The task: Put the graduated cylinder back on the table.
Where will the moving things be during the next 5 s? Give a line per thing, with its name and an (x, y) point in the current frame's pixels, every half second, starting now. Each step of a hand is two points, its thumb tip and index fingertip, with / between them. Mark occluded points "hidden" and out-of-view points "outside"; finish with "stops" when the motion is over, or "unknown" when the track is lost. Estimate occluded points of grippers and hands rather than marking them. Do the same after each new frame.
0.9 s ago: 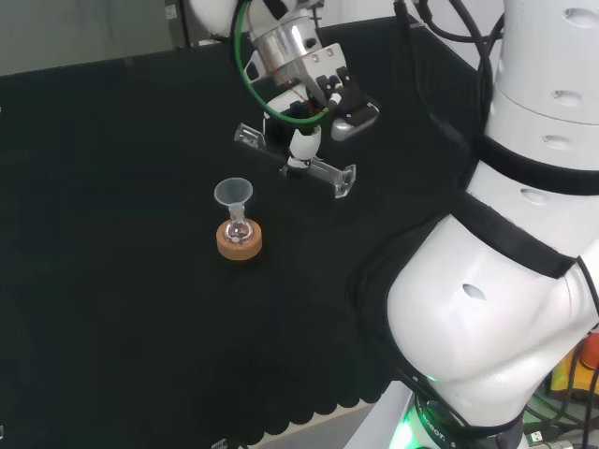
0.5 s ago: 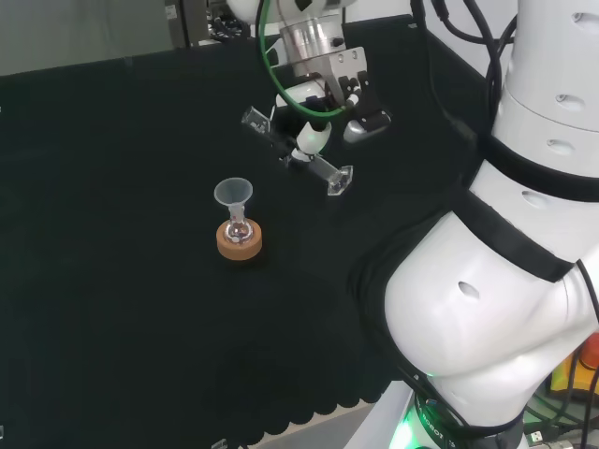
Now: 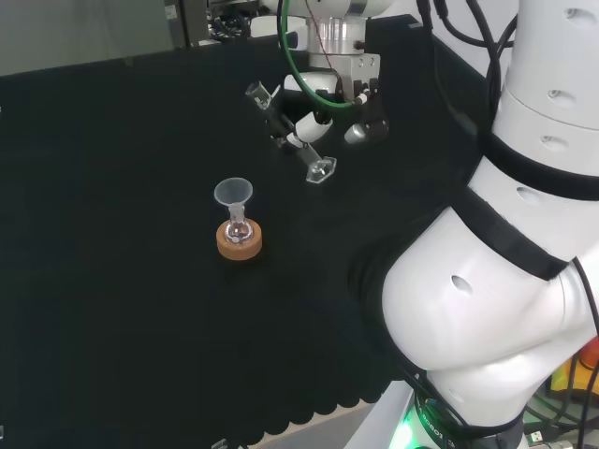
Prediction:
clear graduated cylinder: (294, 135) (280, 128) (267, 132) (254, 135) (248, 139) (246, 141) (246, 143) (247, 142) stops
robot hand: (280, 143)/(265, 109) (269, 138)/(259, 106) (256, 141)/(249, 110) (244, 145)/(238, 114) (238, 149)/(233, 118) (237, 151)/(233, 120) (237, 152)/(232, 125) (238, 149)/(228, 126) (240, 144)/(228, 113) (247, 135)/(238, 94) (258, 123)/(252, 75)

